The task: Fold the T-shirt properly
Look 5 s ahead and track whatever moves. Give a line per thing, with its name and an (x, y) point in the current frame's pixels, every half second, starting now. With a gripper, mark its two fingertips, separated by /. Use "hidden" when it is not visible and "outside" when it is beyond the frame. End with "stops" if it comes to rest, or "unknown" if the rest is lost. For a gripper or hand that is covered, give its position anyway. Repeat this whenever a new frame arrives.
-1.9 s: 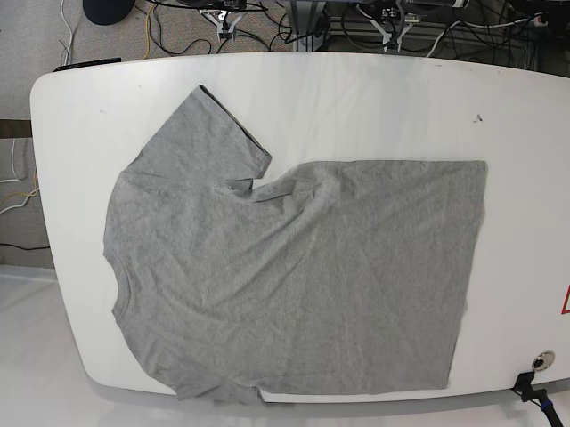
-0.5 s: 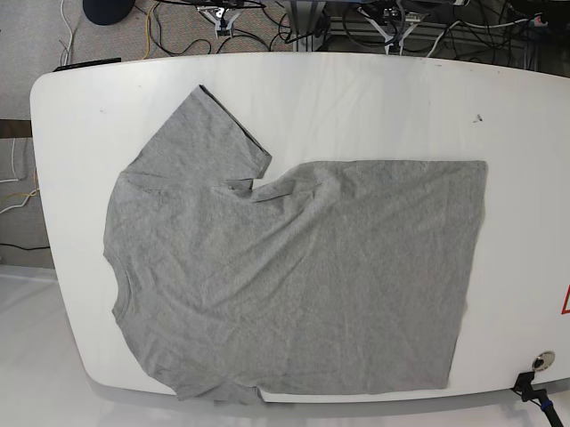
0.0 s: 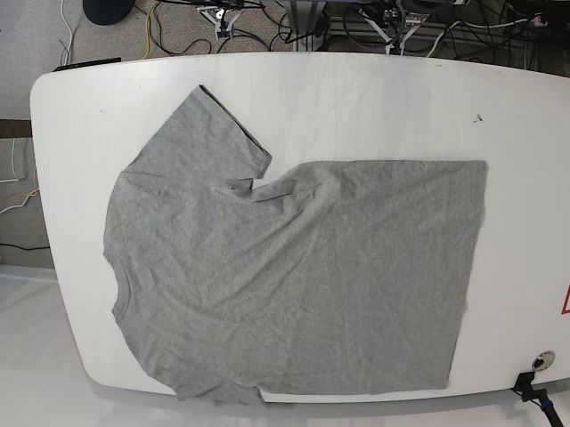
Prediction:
robot's left gripper: (383, 30)/(382, 30) (384, 24)/(383, 24) outside (435, 22)/(434, 22) (456, 38)/(455, 38) (464, 80)/(464, 80) (470, 115)/(458, 112) (491, 148)/(476, 145) (513, 192)/(498, 193) (513, 194)/(495, 197) (507, 187)/(490, 191)
robot's right gripper: (228, 8)/(228, 8) (228, 7)/(227, 7) outside outside (170, 17)/(169, 17) (146, 71)/(146, 71) (141, 88)/(141, 88) (143, 95)/(142, 95) (147, 108)/(142, 108) (148, 111)/(143, 112) (150, 113)/(145, 113)

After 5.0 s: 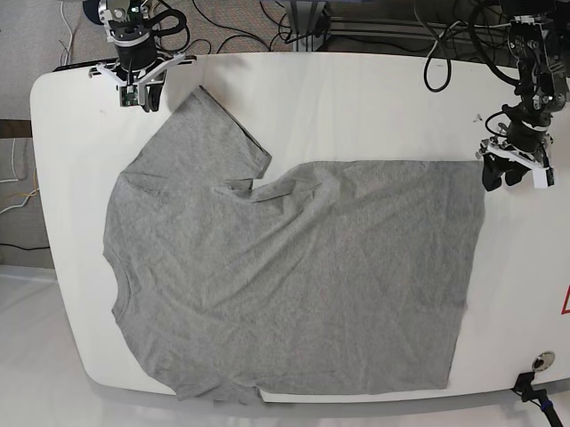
robot's left gripper: (507, 187)/(490, 191) (499, 183)/(484, 187) (484, 183)/(475, 184) (472, 182)/(465, 183) (477, 185)/(462, 187) (476, 186)/(466, 188) (482, 193)/(466, 199) (479, 196)/(464, 201) (464, 194)/(455, 196) (472, 204)/(459, 206) (478, 209)/(465, 211)

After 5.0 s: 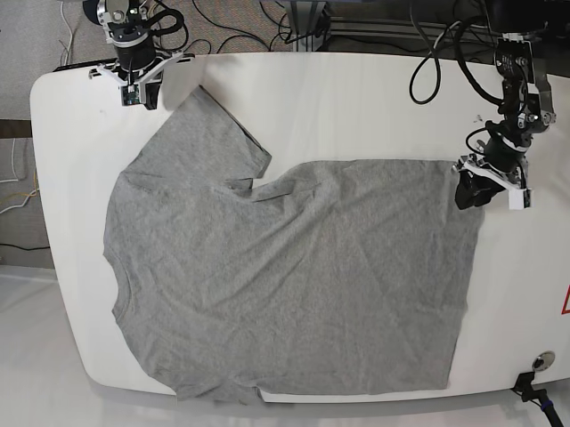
robot's left gripper: (478, 209)/(465, 211) (483, 199)/(471, 203) (470, 193)/(459, 195) (455, 191)/(443, 191) (458, 187)/(446, 187) (451, 171)/(440, 171) (466, 174)/(443, 174) (496, 169)/(469, 168) (503, 162)/(479, 165) (477, 174)/(454, 176) (477, 182)/(455, 186)
robot's right gripper: (147, 110)/(146, 110) (147, 106)/(146, 106) (145, 106)/(144, 106) (145, 106)/(144, 106) (146, 97)/(145, 97) (155, 105)/(154, 105) (161, 105)/(149, 105) stops

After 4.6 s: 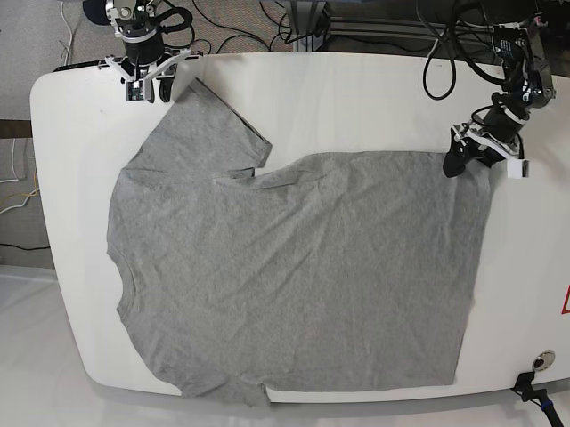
robot's left gripper: (476, 176)/(453, 179) (477, 182)/(454, 186) (463, 178)/(463, 178) (463, 178)/(463, 178) (463, 177)/(463, 177) (463, 177)/(463, 177) (464, 177)/(464, 177) (464, 177)/(464, 177) (464, 177)/(464, 177) (464, 176)/(464, 176) (472, 171)/(472, 171)
robot's right gripper: (161, 105)/(149, 105) (160, 105)/(149, 105) (167, 107)/(156, 106) (164, 108)/(146, 98) (178, 102)/(164, 91) (189, 114)/(175, 102) (203, 129)/(192, 117) (209, 143)/(197, 131) (203, 139)/(200, 135) (198, 138)/(197, 138) (185, 126)/(184, 125)

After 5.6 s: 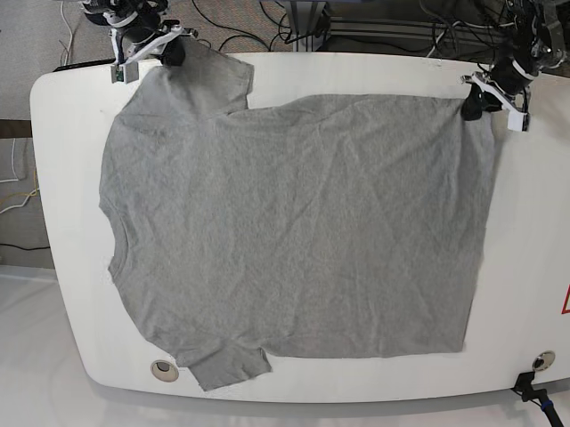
grey T-shirt: (289, 222) (287, 226) (290, 245) (290, 256) stops
robot's left gripper: (464, 110)/(464, 110) (470, 181)/(470, 181) (471, 218)/(471, 218) (467, 243)/(467, 243) (467, 246)/(463, 245) (481, 247)/(458, 244) (489, 218)/(463, 208) (497, 205)/(471, 198) (496, 206)/(470, 198) (510, 200)/(485, 195) (507, 198)/(483, 196)
robot's right gripper: (175, 69)/(174, 69) (153, 121)/(152, 121) (152, 186)/(152, 186) (150, 226)/(150, 226) (161, 237)/(160, 237) (158, 240)/(138, 243) (127, 207)/(93, 213) (118, 176)/(89, 175) (124, 175)/(95, 173) (119, 175)/(114, 175) (118, 175)/(116, 175)

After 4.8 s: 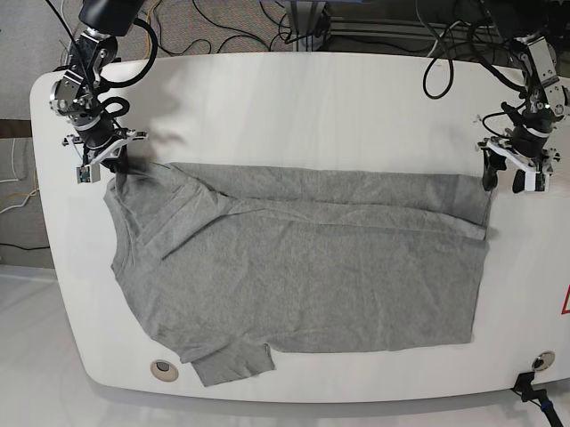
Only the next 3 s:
grey T-shirt: (290, 260) (290, 260) (290, 260) (292, 253) (302, 199) (307, 186) (311, 176)
robot's left gripper: (511, 194)/(486, 191) (492, 201)/(469, 198) (476, 199)/(474, 198) (480, 175)/(478, 175) (493, 122)/(491, 121) (503, 102)/(501, 101) (526, 121)/(501, 113)
robot's right gripper: (118, 175)/(116, 175) (118, 174)/(116, 174) (118, 175)/(116, 174) (120, 165)/(118, 166) (136, 98)/(134, 99) (135, 79)/(133, 80) (132, 91)/(115, 95)

